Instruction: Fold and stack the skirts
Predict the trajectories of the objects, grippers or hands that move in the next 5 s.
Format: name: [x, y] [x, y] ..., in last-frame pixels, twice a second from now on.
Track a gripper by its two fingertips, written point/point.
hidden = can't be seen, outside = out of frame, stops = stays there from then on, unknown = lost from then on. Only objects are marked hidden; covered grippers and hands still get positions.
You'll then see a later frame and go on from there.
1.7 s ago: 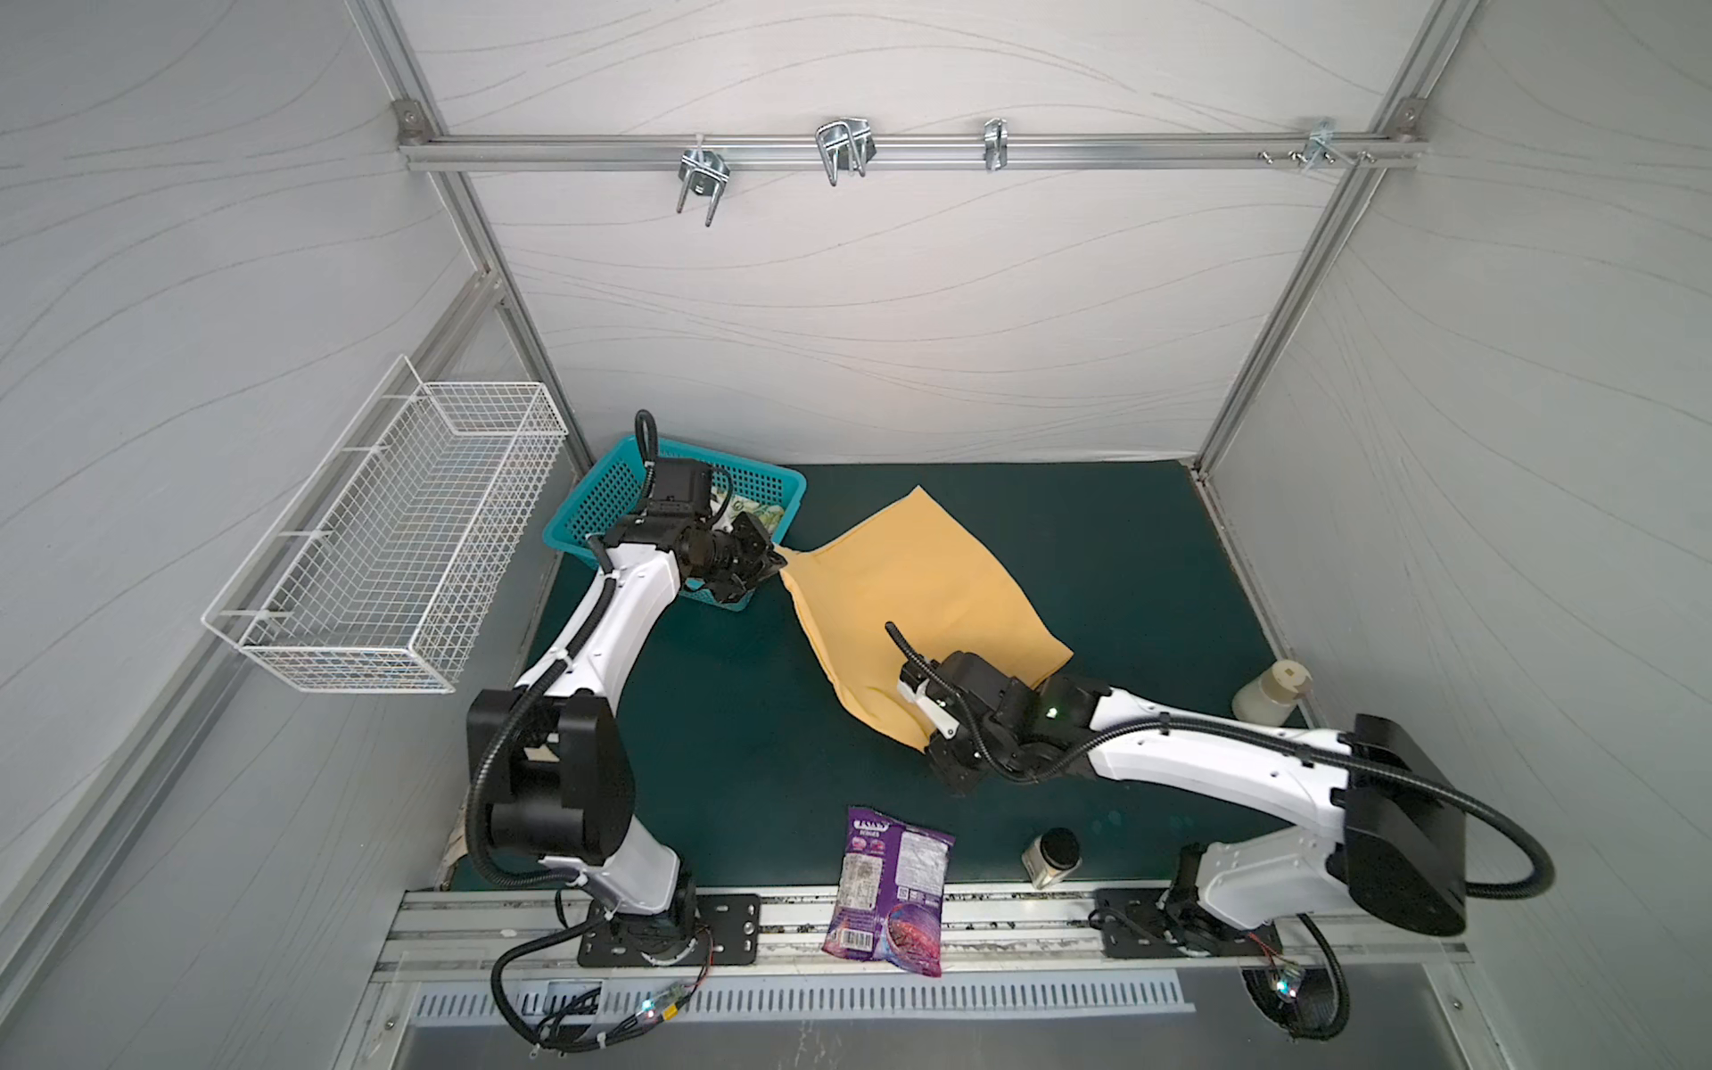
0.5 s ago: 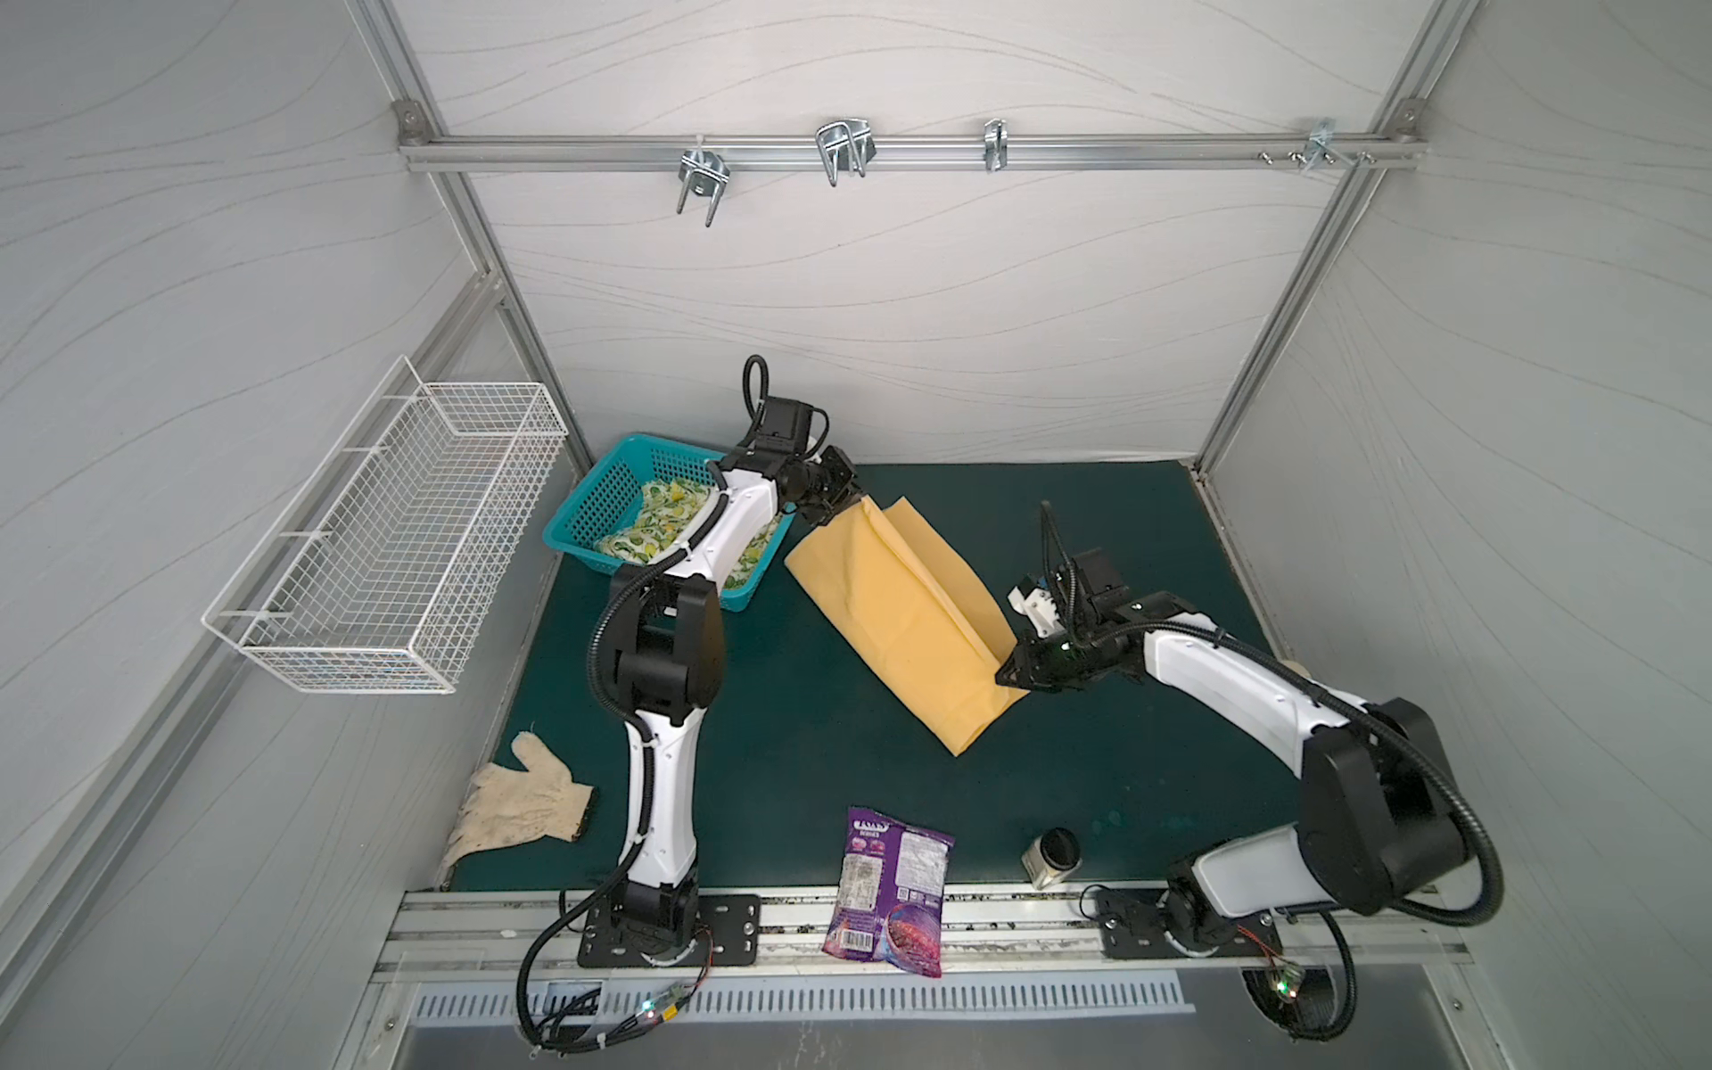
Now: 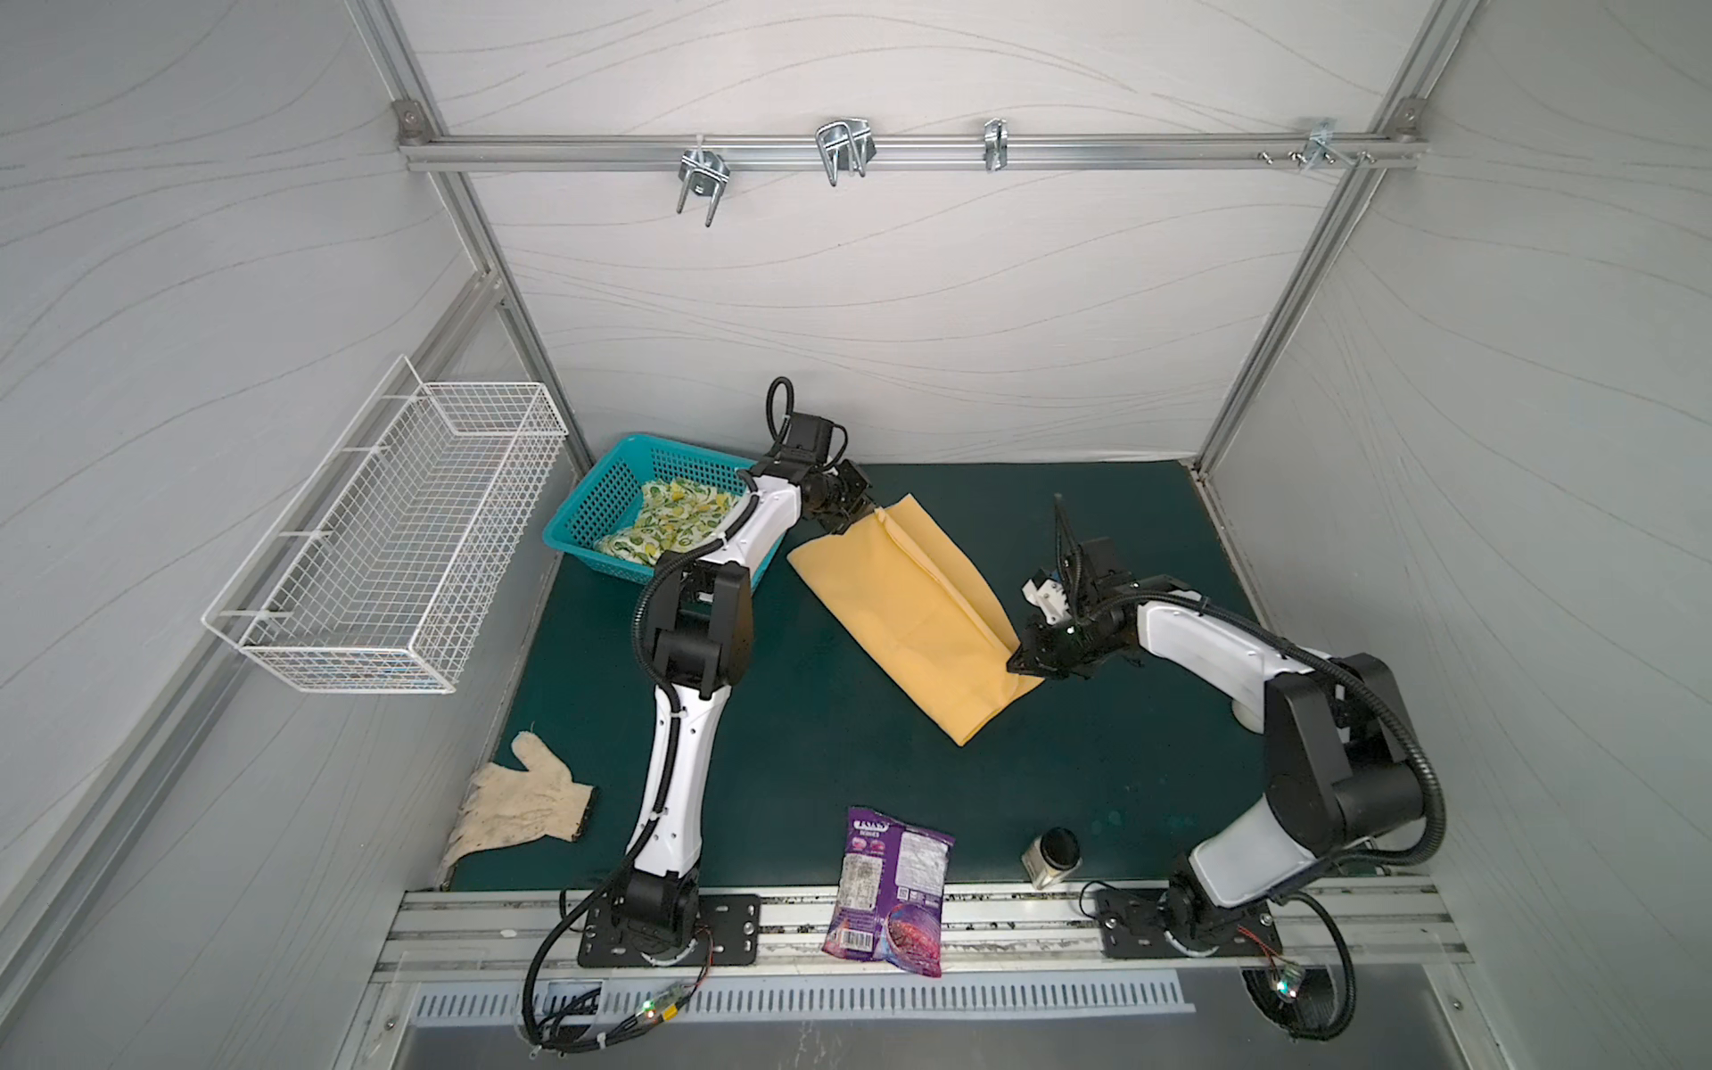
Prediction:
left gripper: [872, 506]/[867, 514] [886, 499]/[881, 509] [896, 482]/[877, 525] [899, 482]/[871, 530] [896, 525]/[859, 573] [896, 539]/[856, 586] [896, 564]/[858, 612] [912, 595]/[867, 647] [936, 626]/[880, 682] [882, 659]/[830, 713] [869, 663]/[813, 720]
right gripper: [1006, 663]/[1014, 671] [1020, 656]/[1028, 664] [1022, 652]/[1033, 663] [1020, 647]/[1039, 663] [1000, 639]/[1048, 662] [990, 666]/[1044, 684] [1000, 635]/[1050, 657] [1004, 603]/[1056, 628] [1006, 578]/[1062, 602] [992, 657]/[1051, 677] [992, 653]/[1051, 677]

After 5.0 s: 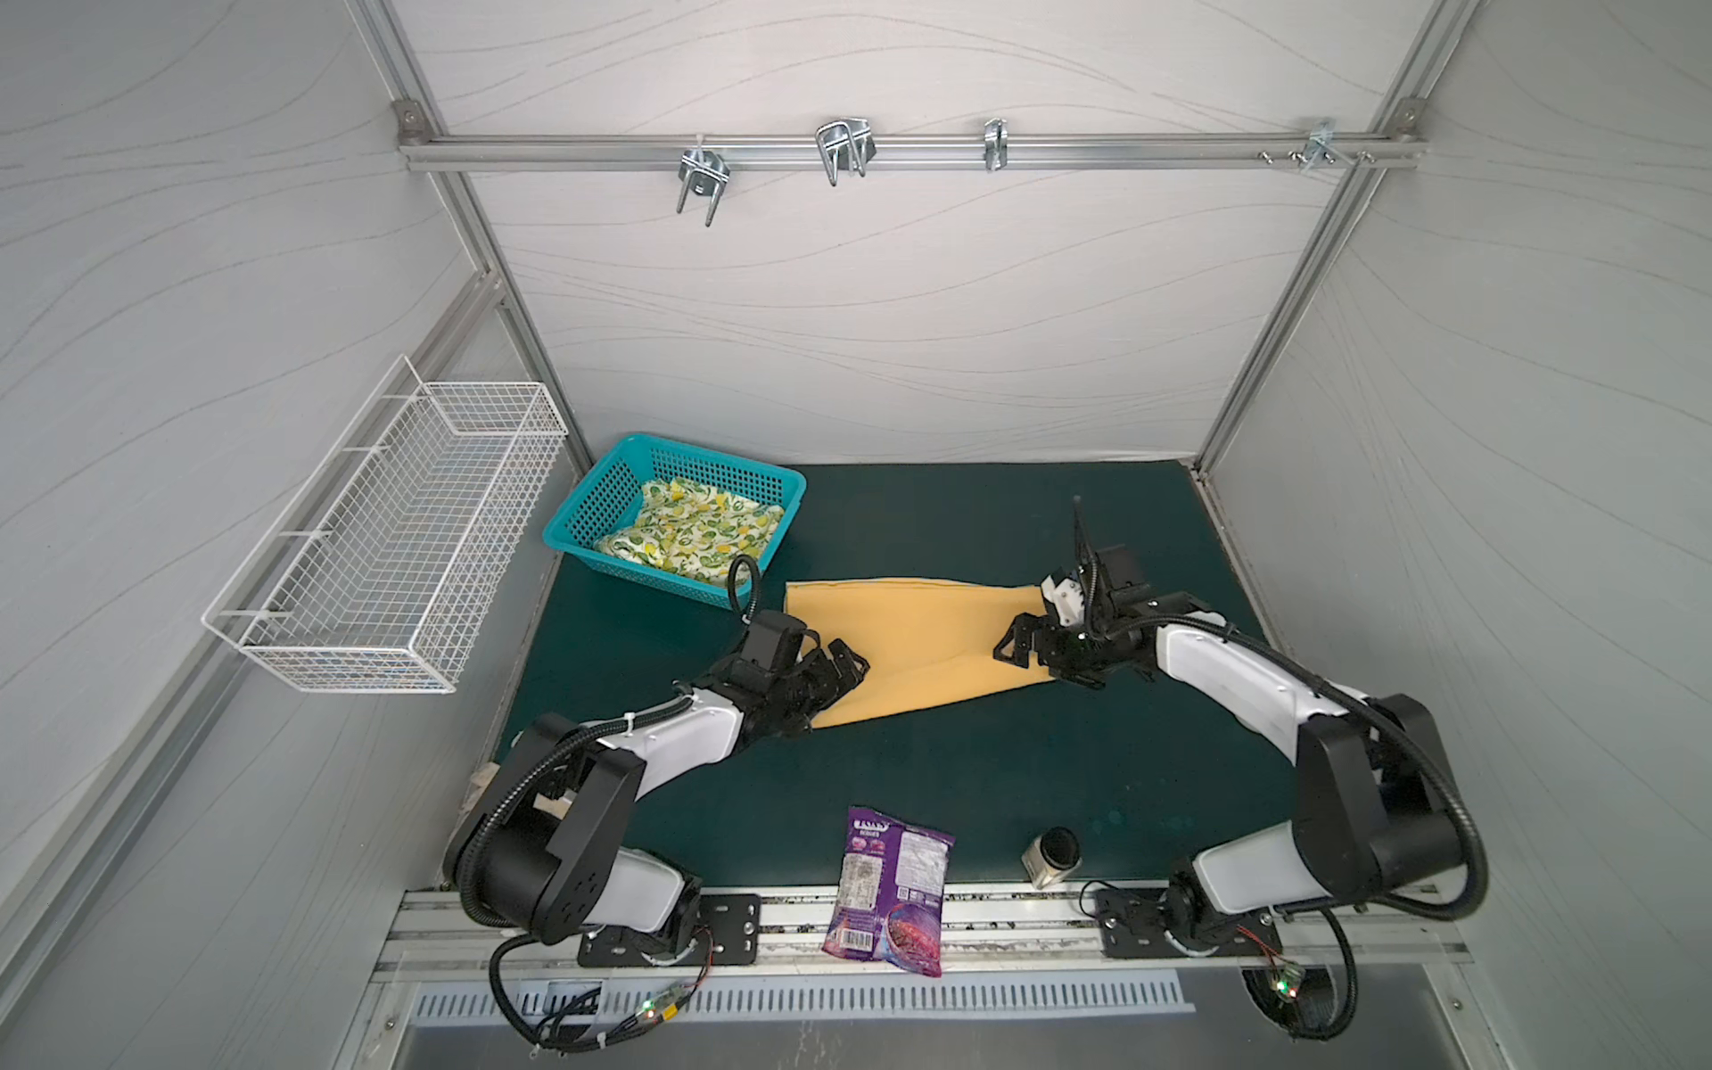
yellow-orange skirt: [920, 647] [920, 647] [920, 647] [920, 647] [920, 647] [920, 647] [920, 647] [930, 646] [944, 640] [953, 628] [938, 626]
left gripper: [869, 663]/[813, 720] [869, 661]/[813, 717] [860, 648]/[804, 706] [860, 622]/[804, 677] [875, 603]/[818, 657] [883, 607]/[827, 661] [885, 607]/[829, 661] [888, 609]/[832, 661] [905, 616]/[848, 664] [949, 628]/[890, 672] [961, 623]/[904, 669]
right gripper: [992, 653]/[1051, 677] [979, 644]/[1036, 666] [981, 623]/[1037, 646] [998, 584]/[1051, 606] [1008, 617]/[1061, 636] [1014, 624]/[1064, 642] [1011, 626]/[1060, 644] [1029, 617]/[1055, 630] [1041, 603]/[1049, 611] [1025, 581]/[1033, 589] [993, 578]/[1001, 586]

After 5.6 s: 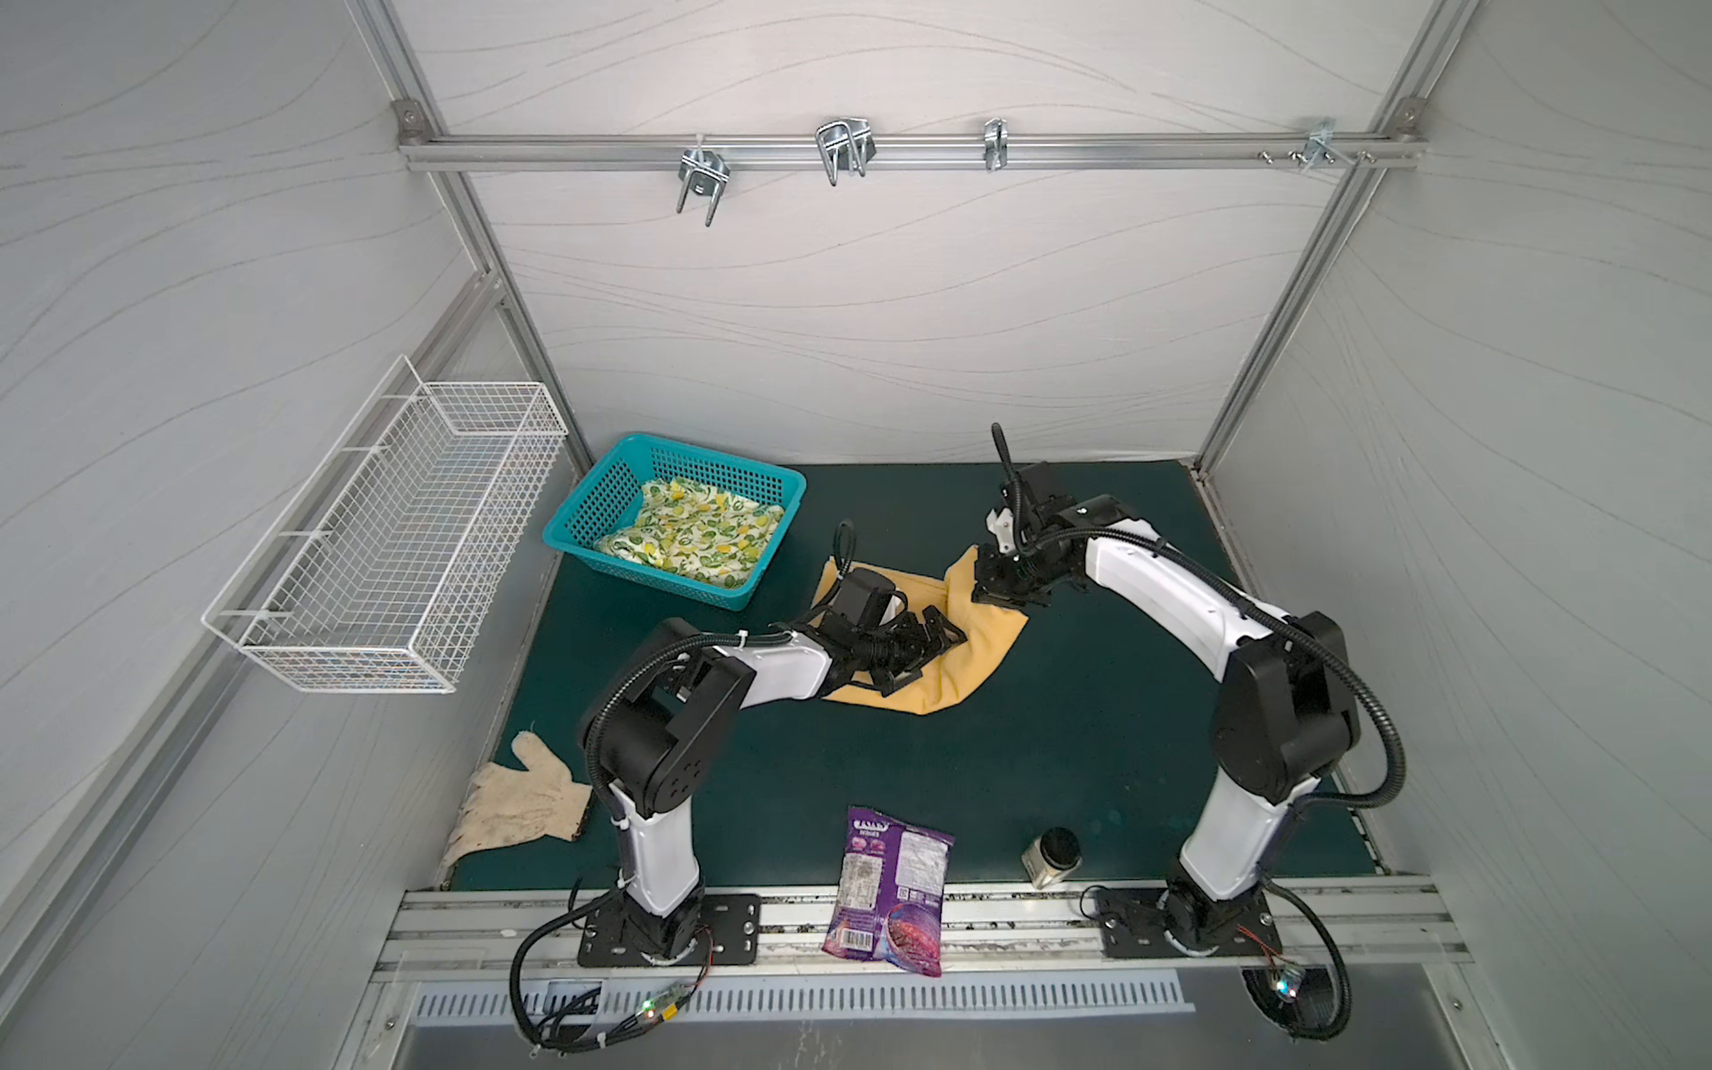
yellow-orange skirt: [923, 629] [923, 622] [916, 624] [907, 629] [909, 629] [907, 626] [895, 621] [893, 611] [902, 600] [894, 598] [884, 603]
left gripper: [966, 634]/[912, 682] [995, 647]/[942, 693] [996, 636]/[943, 683] [987, 618]/[933, 666] [891, 630]/[835, 681] [866, 654]/[809, 702] [872, 655]/[816, 705] [892, 649]/[835, 699] [916, 644]/[857, 692] stops
right gripper: [971, 591]/[979, 599] [994, 581]/[1002, 589] [985, 585]/[994, 593] [963, 594]/[974, 602] [972, 590]/[980, 598] [969, 584]/[977, 592] [950, 574]/[958, 582] [950, 563]/[958, 571] [962, 552]/[970, 560] [935, 550]/[943, 558] [902, 562]/[910, 570]

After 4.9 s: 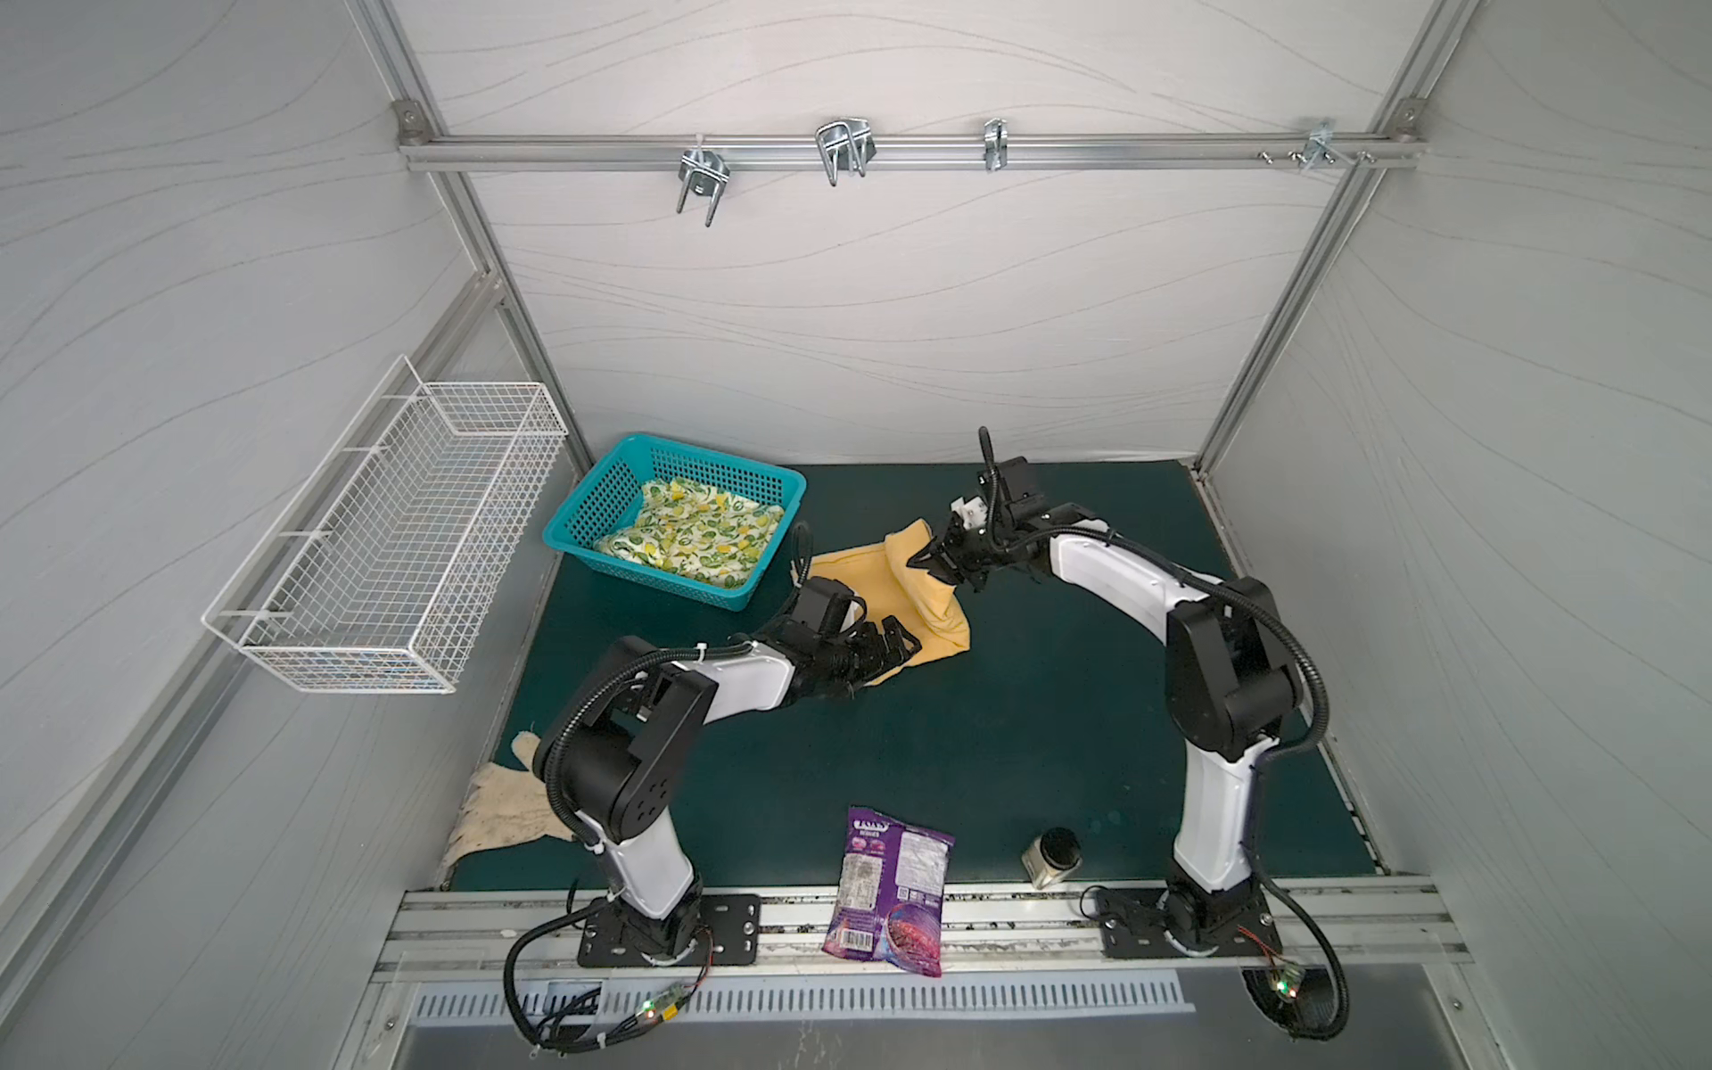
left gripper: [920, 642]/[861, 687] [920, 642]/[861, 687] [920, 642]/[861, 687] [920, 643]/[861, 688] [916, 642]/[857, 687] [908, 629]/[847, 674] [914, 614]/[854, 662] [918, 609]/[860, 660] [914, 614]/[855, 664] [911, 593]/[851, 641] [907, 573]/[846, 618]
right gripper: [907, 559]/[915, 567] [883, 575]/[891, 583] [869, 593]/[879, 602] [856, 594]/[877, 616] [846, 563]/[886, 611] [850, 513]/[874, 561] [875, 509]/[900, 556] [895, 522]/[920, 567] [901, 536]/[923, 581] [915, 525]/[939, 571] [928, 514]/[955, 562]

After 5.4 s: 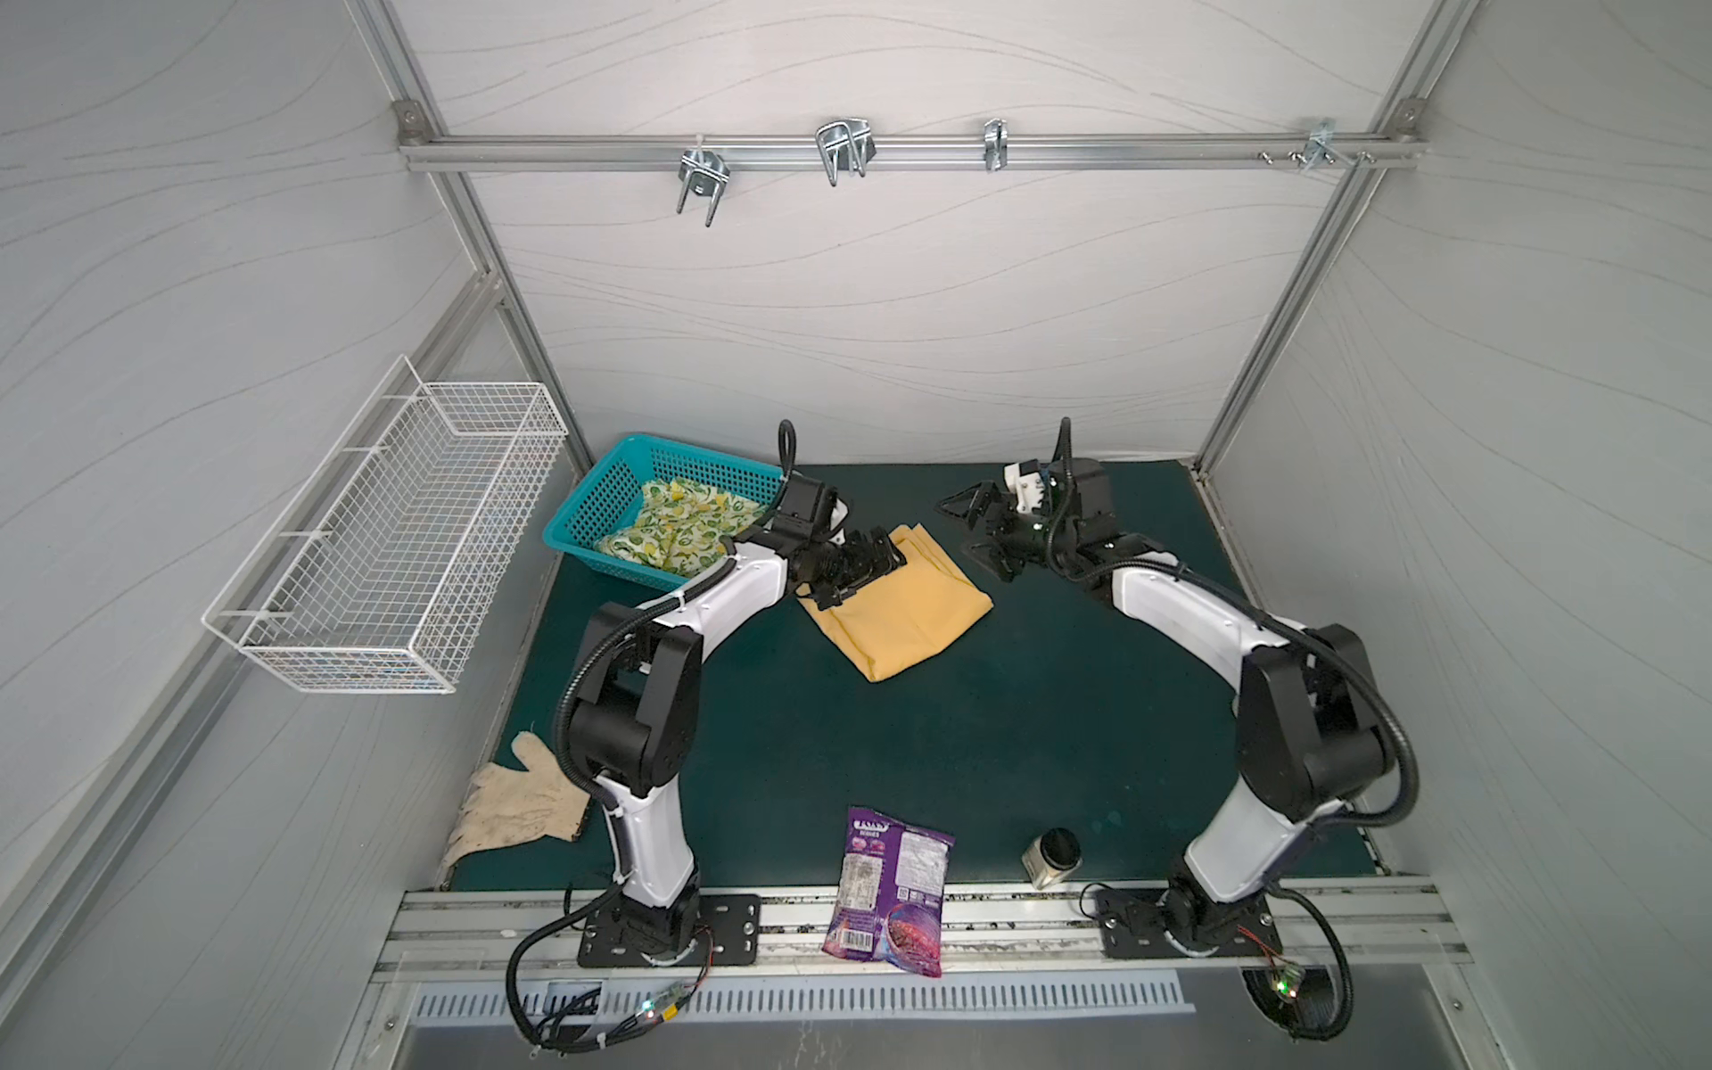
left gripper: [904, 556]/[843, 599] [929, 588]/[871, 634] [942, 614]/[885, 662] [918, 608]/[865, 656] [899, 604]/[845, 649] [890, 614]/[833, 657] [879, 624]/[822, 670] [869, 635]/[810, 682] [871, 628]/[817, 676] [876, 618]/[828, 664] [879, 608]/[836, 653]
right gripper: [939, 506]/[968, 554] [941, 537]/[972, 582] [946, 563]/[976, 606] [942, 589]/[971, 632] [930, 578]/[962, 619] [923, 560]/[957, 600] [918, 557]/[951, 597] [913, 554]/[945, 594] [923, 567]/[959, 602] [936, 583]/[978, 612] [946, 598]/[991, 621]

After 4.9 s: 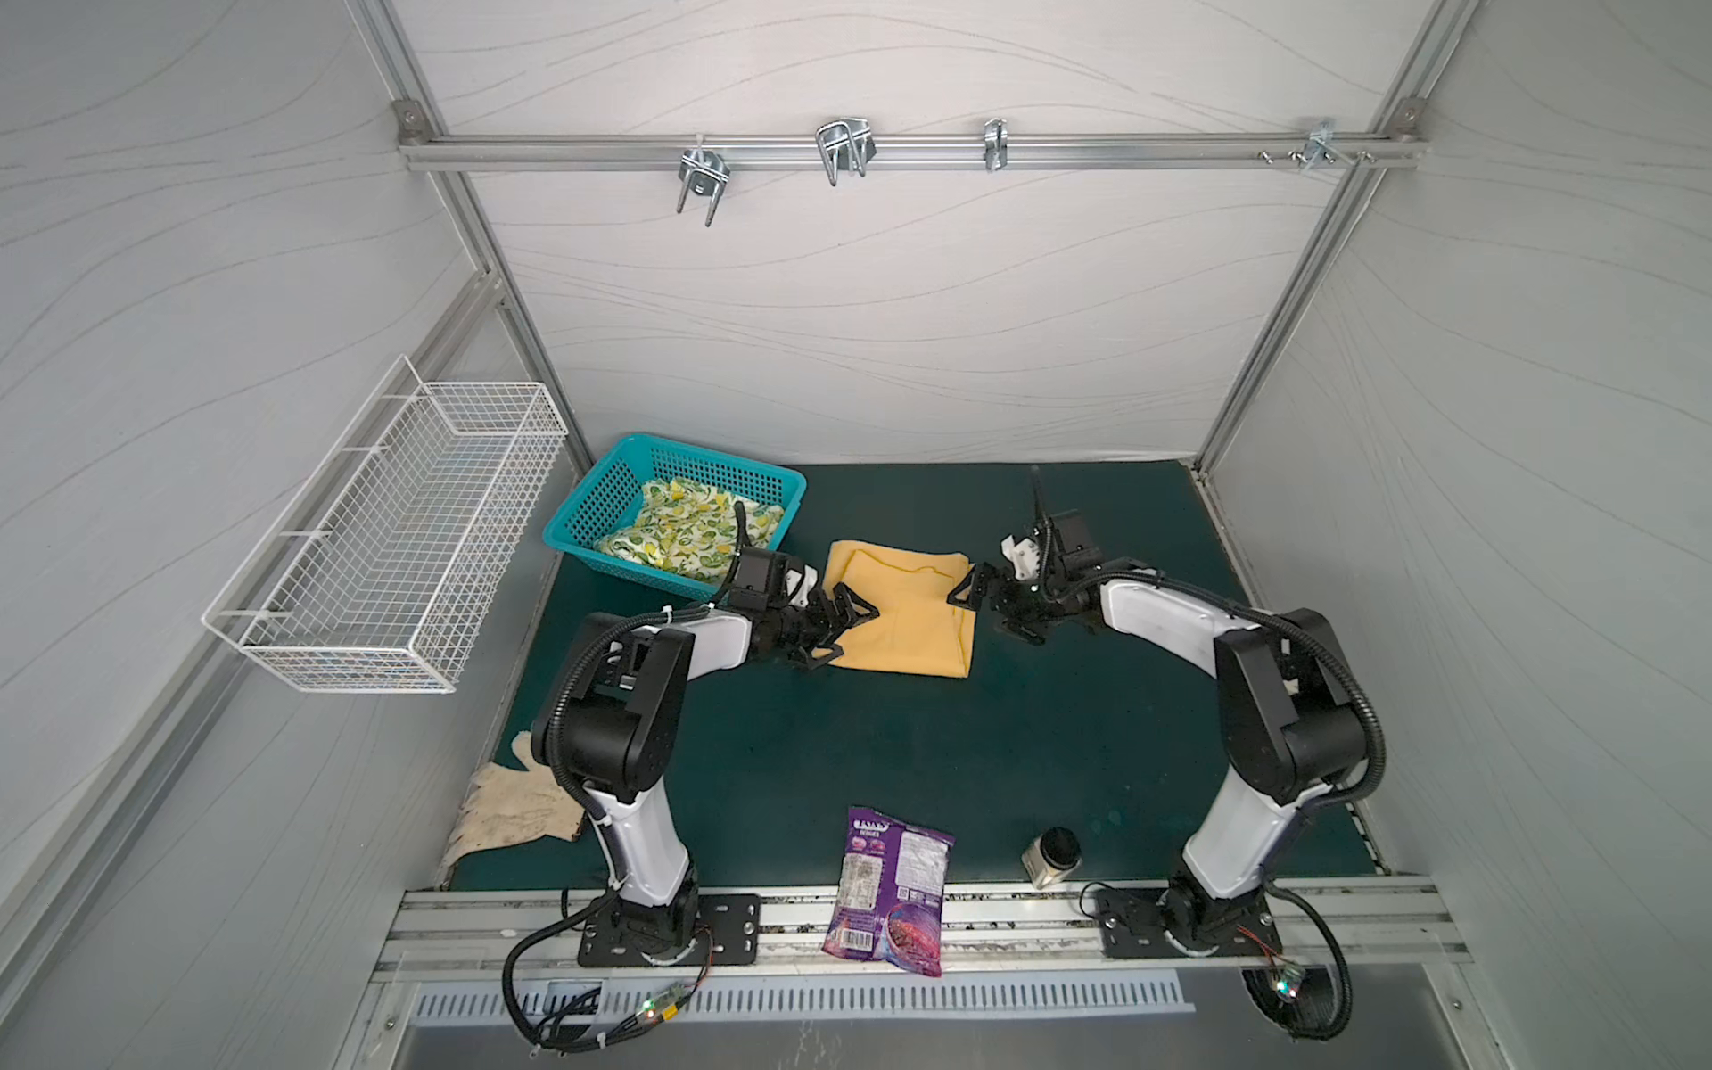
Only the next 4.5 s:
yellow-orange skirt: [899, 607] [895, 610] [892, 612] [893, 611] [895, 608] [951, 582] [1046, 546] [1081, 535] stops
left gripper: [880, 610]/[837, 655] [872, 595]/[826, 639] [863, 578]/[813, 621] [854, 584]/[805, 624] [844, 595]/[797, 631] [830, 602]/[790, 637] [824, 605]/[786, 639] [829, 605]/[789, 639] [827, 597]/[789, 634] [808, 559]/[765, 594]
right gripper: [947, 597]/[992, 621] [939, 605]/[980, 623] [930, 613]/[966, 625] [933, 612]/[959, 622] [939, 609]/[954, 617] [985, 572]/[996, 578] [1065, 538]/[1075, 543] [1097, 522]/[1107, 527] [1086, 508]/[1123, 511] [1019, 452]/[1062, 473]

